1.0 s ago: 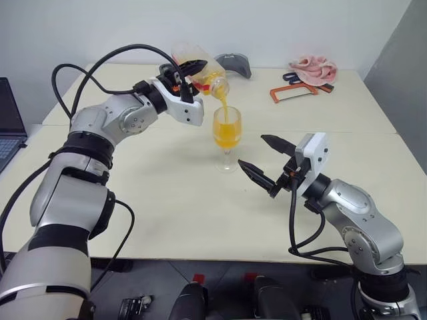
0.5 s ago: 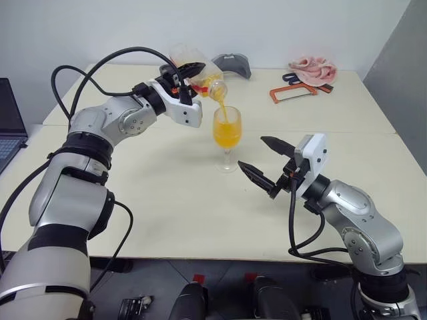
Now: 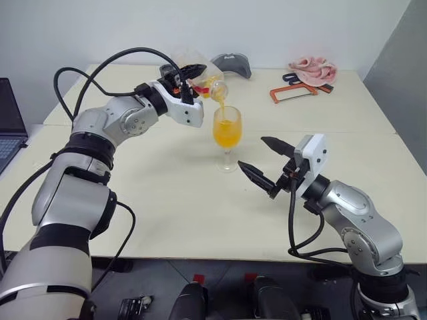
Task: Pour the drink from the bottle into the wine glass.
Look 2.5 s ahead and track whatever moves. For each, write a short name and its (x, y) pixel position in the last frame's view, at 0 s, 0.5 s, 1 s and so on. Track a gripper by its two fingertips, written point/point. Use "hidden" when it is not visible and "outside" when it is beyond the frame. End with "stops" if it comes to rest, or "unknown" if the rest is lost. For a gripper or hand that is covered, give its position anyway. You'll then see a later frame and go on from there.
clear plastic juice bottle: (197, 74) (189, 90) (153, 126) (137, 138) stops
left gripper: (207, 66)/(197, 91) (195, 79)/(181, 95) (160, 122)/(137, 123) (142, 133)/(118, 135) (150, 141)/(120, 137) (148, 160)/(117, 155)
right gripper: (261, 138)/(238, 161) (255, 133)/(233, 158) (228, 146)/(212, 178) (212, 144)/(197, 176) (218, 153)/(205, 184) (272, 176)/(252, 191)

